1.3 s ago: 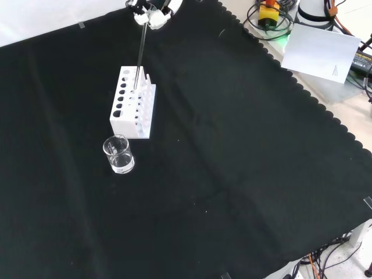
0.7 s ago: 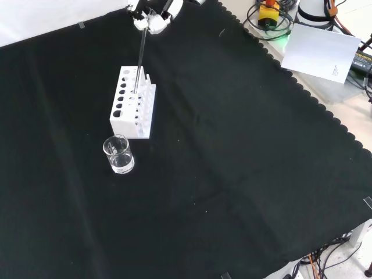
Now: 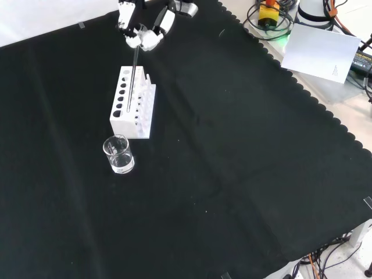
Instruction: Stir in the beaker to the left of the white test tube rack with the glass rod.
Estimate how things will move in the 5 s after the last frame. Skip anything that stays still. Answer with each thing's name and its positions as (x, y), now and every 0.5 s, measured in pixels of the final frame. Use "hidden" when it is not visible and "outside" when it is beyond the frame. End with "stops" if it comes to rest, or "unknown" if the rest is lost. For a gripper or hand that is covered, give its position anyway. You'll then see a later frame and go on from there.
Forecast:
glass rod: (134, 70) (128, 85) (120, 94) (114, 100) (111, 109) (110, 118) (119, 122) (123, 130) (116, 135) (96, 122) (108, 119)
robot's hand: (143, 42) (136, 60) (129, 71) (119, 74) (115, 86) (110, 98) (120, 103) (128, 112) (122, 120) (91, 106) (104, 101)

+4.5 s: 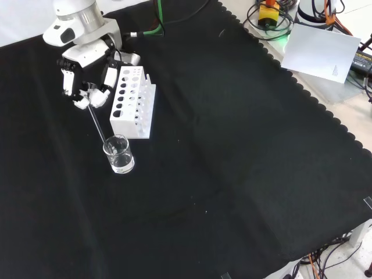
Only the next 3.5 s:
glass rod: (96, 122) (108, 119) (107, 120) (107, 121) (107, 122) (117, 118) (116, 120) (104, 123)
robot's hand: (91, 106) (104, 101) (124, 101) (117, 110) (107, 106) (120, 98) (120, 101) (102, 106)

